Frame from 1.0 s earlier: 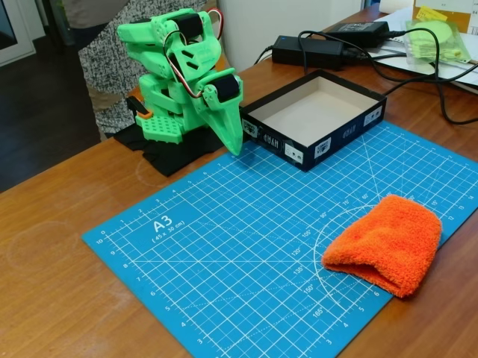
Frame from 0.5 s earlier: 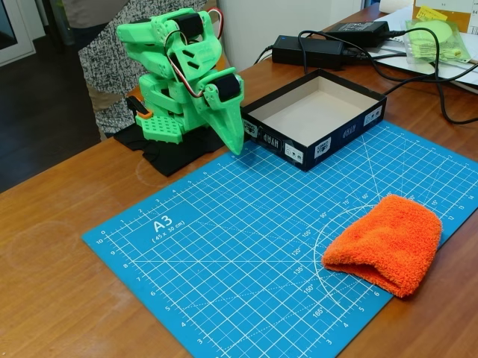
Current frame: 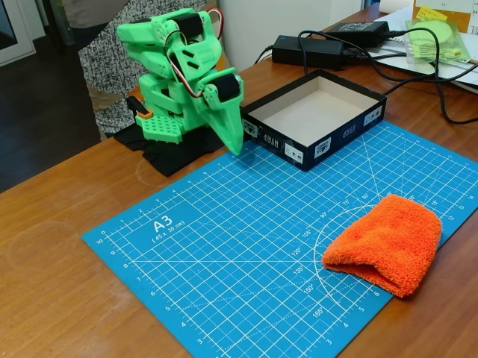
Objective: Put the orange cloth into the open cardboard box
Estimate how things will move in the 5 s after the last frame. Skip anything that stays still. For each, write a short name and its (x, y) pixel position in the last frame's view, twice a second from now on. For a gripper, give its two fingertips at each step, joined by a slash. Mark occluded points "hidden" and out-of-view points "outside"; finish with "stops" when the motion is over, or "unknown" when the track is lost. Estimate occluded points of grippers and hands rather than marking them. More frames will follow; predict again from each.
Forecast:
orange cloth: (387, 245) (387, 245) (387, 245) (387, 245) (387, 245) (386, 245) (389, 247) (398, 252) (397, 251) (379, 241) (364, 176)
gripper: (241, 151)/(241, 151) (264, 102)/(264, 102) (297, 118)/(299, 118) (321, 200)/(328, 203) (358, 217)/(394, 223) (368, 246)/(400, 254) (358, 231)/(392, 246) (367, 247)/(401, 264) (365, 246)/(386, 254) (361, 235)/(362, 235) (394, 91)/(396, 90)

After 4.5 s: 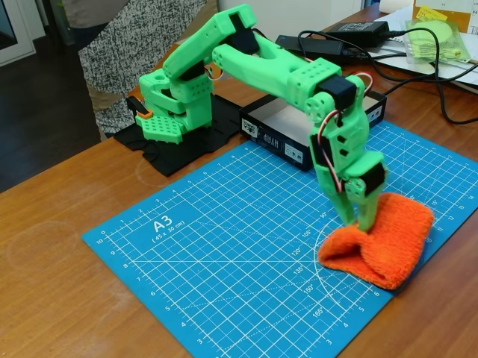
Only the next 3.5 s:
orange cloth: (379, 241) (364, 176) (348, 110) (329, 64) (308, 116) stops
gripper: (361, 235)/(362, 235) (394, 91)/(396, 90) (364, 47)/(366, 46) (324, 44)/(325, 43) (319, 52)/(351, 47) outside (246, 149)/(258, 144) (243, 151)/(243, 151)

